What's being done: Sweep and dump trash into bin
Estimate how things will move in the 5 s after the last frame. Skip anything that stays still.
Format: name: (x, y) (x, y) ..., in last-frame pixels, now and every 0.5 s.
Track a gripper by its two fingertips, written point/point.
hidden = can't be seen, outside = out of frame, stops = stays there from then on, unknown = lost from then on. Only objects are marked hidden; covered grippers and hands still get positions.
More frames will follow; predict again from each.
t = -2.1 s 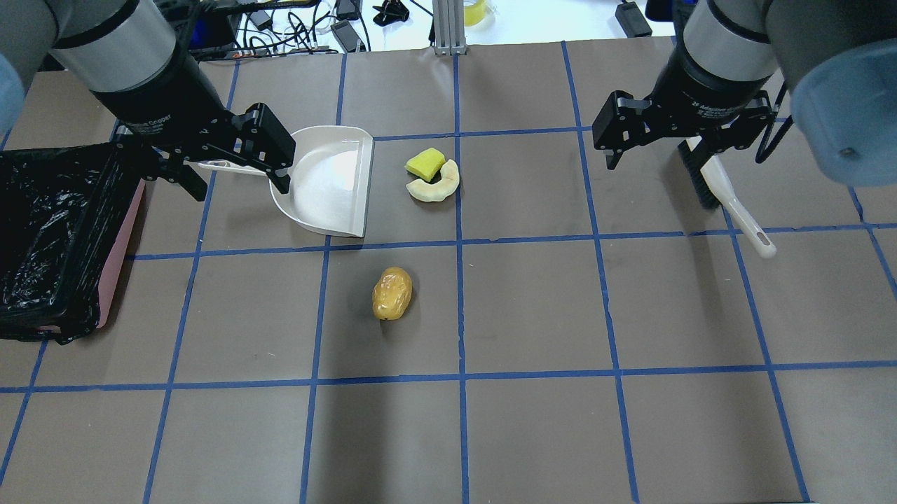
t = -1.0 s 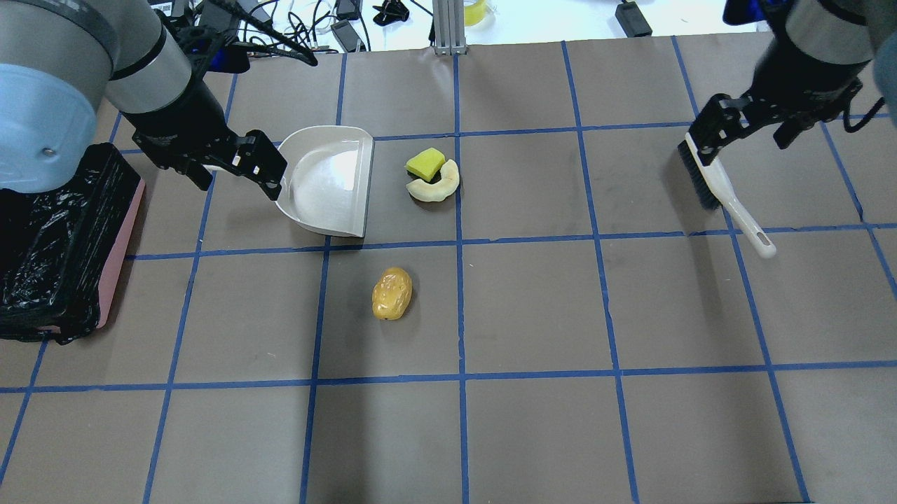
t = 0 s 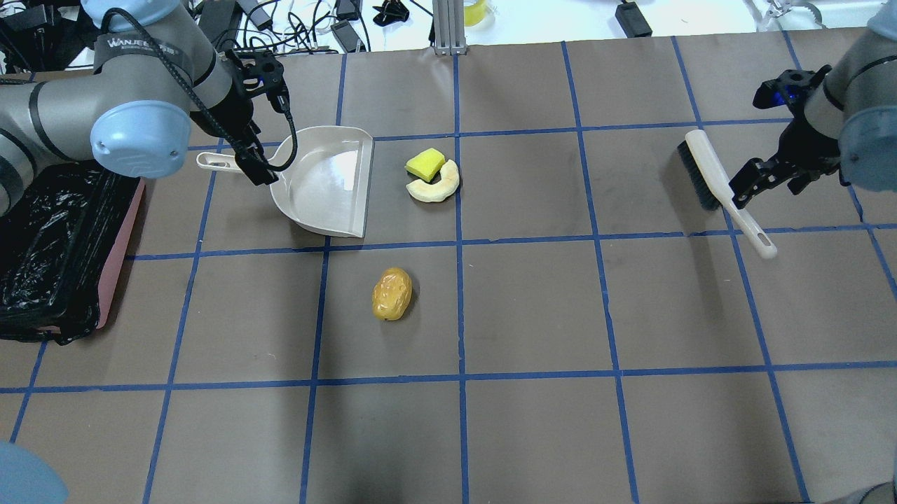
white brush with black bristles: (720, 188) (720, 188) (719, 187) (702, 179) (685, 171) (647, 167) (569, 172) (516, 178) (486, 185) (453, 190) (415, 191)
yellow sponge block: (425, 164) (425, 164) (425, 164) (425, 164) (425, 164) (425, 164) (425, 164) (425, 164) (425, 164) (410, 166) (375, 173)
robot's left gripper: (255, 138)/(273, 181) (251, 130)/(256, 174) (251, 140)/(256, 180) (250, 153)/(254, 191) (259, 157)/(262, 194) (277, 163)/(278, 200) (281, 166)/(279, 204) (276, 156)/(275, 194) (277, 165)/(276, 203) (282, 174)/(282, 195) (283, 183)/(283, 187)
robot's right gripper: (738, 203)/(790, 191) (722, 227)/(770, 215) (725, 231)/(757, 223) (737, 232)/(751, 229) (731, 216)/(745, 213) (654, 211)/(668, 209) (571, 212)/(586, 210) (505, 216)/(520, 215) (475, 223)/(489, 223) (455, 231)/(469, 231) (410, 233)/(424, 234)

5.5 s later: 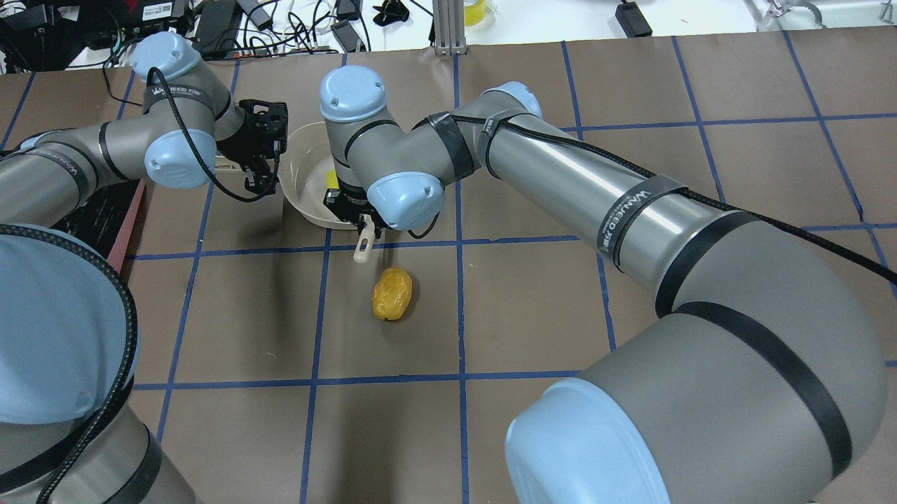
white dustpan: (321, 174) (306, 181) (292, 190) (294, 227) (295, 263) (297, 270) (297, 271) (297, 271) (296, 270) (296, 269) (288, 256)
white brush with black bristles: (376, 193) (394, 175) (413, 162) (433, 218) (453, 274) (436, 294) (418, 302) (398, 301) (369, 289) (340, 278) (371, 257)
yellow sponge block: (338, 179) (314, 189) (292, 200) (292, 235) (293, 270) (295, 278) (296, 279) (292, 280) (283, 281) (274, 282) (266, 266)
pale curved croissant: hidden hidden (311, 211) (311, 248) (311, 284) (313, 291) (315, 292) (312, 293) (302, 293) (293, 293) (287, 274)
golden-brown potato: (392, 294) (392, 294) (392, 294) (392, 294) (392, 294) (392, 294) hidden hidden hidden hidden (294, 213)
robot's left gripper: (282, 181)/(282, 185) (273, 178)/(273, 182) (252, 196)/(251, 200) (249, 236)/(248, 240) (251, 267)/(250, 272) (253, 270)/(252, 275) (254, 272)/(253, 276) (255, 273)/(254, 278) (255, 273)/(254, 278) (252, 269)/(251, 274) (244, 258)/(244, 263)
robot's right gripper: (364, 232)/(378, 235) (342, 231)/(356, 234) (401, 204)/(416, 206) (462, 238)/(478, 239) (449, 308)/(465, 310) (421, 327)/(436, 329) (403, 334)/(418, 337) (374, 335)/(389, 339) (320, 315)/(334, 321) (305, 304)/(320, 310) (353, 291)/(368, 295)

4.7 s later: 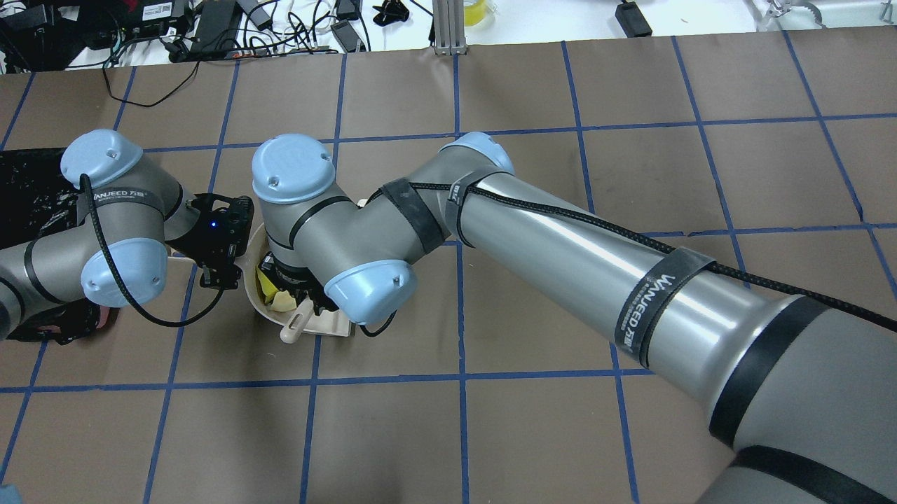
white dustpan: (296, 269) (277, 245) (226, 209) (69, 174) (11, 207) hidden hidden hidden hidden (65, 167) (180, 152)
white brush with black bristles: (328, 273) (400, 243) (471, 196) (605, 148) (681, 149) (709, 158) (710, 165) (712, 167) (713, 170) stops
yellow sponge block: (271, 283) (256, 254) (206, 225) (42, 197) hidden hidden hidden hidden hidden (6, 274) hidden
pale curved croissant: (289, 293) (279, 261) (231, 232) (72, 196) hidden hidden (41, 270) (43, 272) (46, 273) (48, 274) hidden
golden-brown potato: hidden (286, 207) (232, 174) (57, 140) hidden hidden (42, 214) hidden hidden hidden hidden
robot's left gripper: (250, 267)/(249, 271) (237, 250)/(236, 254) (151, 209)/(151, 214) (14, 208)/(15, 213) outside outside outside outside outside (8, 136)/(6, 141) (159, 124)/(158, 128)
robot's right gripper: (319, 300)/(333, 306) (387, 279)/(403, 282) (495, 230)/(513, 231) (607, 193)/(625, 193) (690, 193)/(706, 192) (715, 203)/(730, 202) (718, 209)/(734, 208) (722, 211)/(737, 210) (721, 213)/(736, 212) (720, 213)/(735, 212) (712, 209)/(747, 207)

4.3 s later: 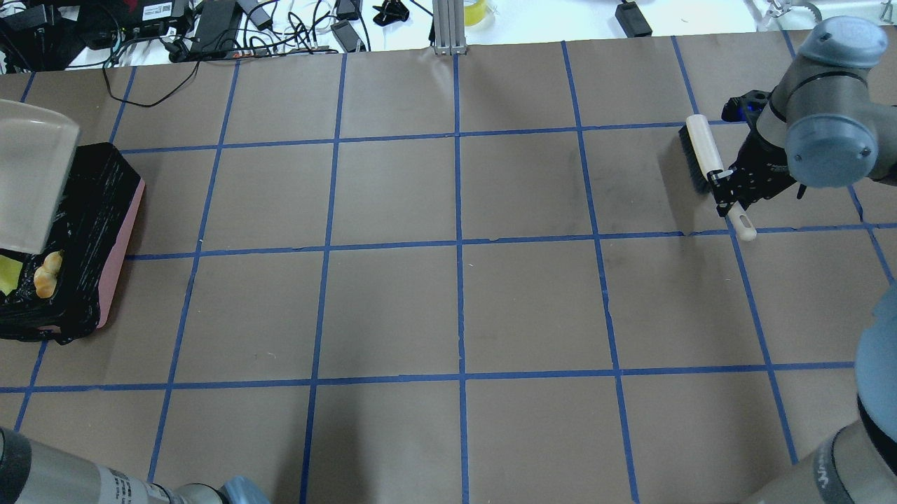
white dustpan: (17, 174) (132, 158) (247, 143) (294, 162) (307, 173) (309, 175) (318, 174) (330, 172) (341, 170) stops
robot's left gripper: outside (107, 121)/(105, 126) (216, 138)/(215, 143) (258, 163)/(257, 167) (270, 173)/(270, 177) (276, 166)/(273, 184) (301, 148)/(304, 175) (269, 141)/(275, 168) (215, 140)/(244, 162) (160, 168)/(208, 179) (148, 180)/(204, 181)
robot's right gripper: (720, 213)/(735, 212) (715, 211)/(741, 209) (714, 203)/(752, 202) (729, 165)/(792, 164) (669, 143)/(738, 147) (624, 153)/(696, 156) (625, 154)/(698, 156) stops

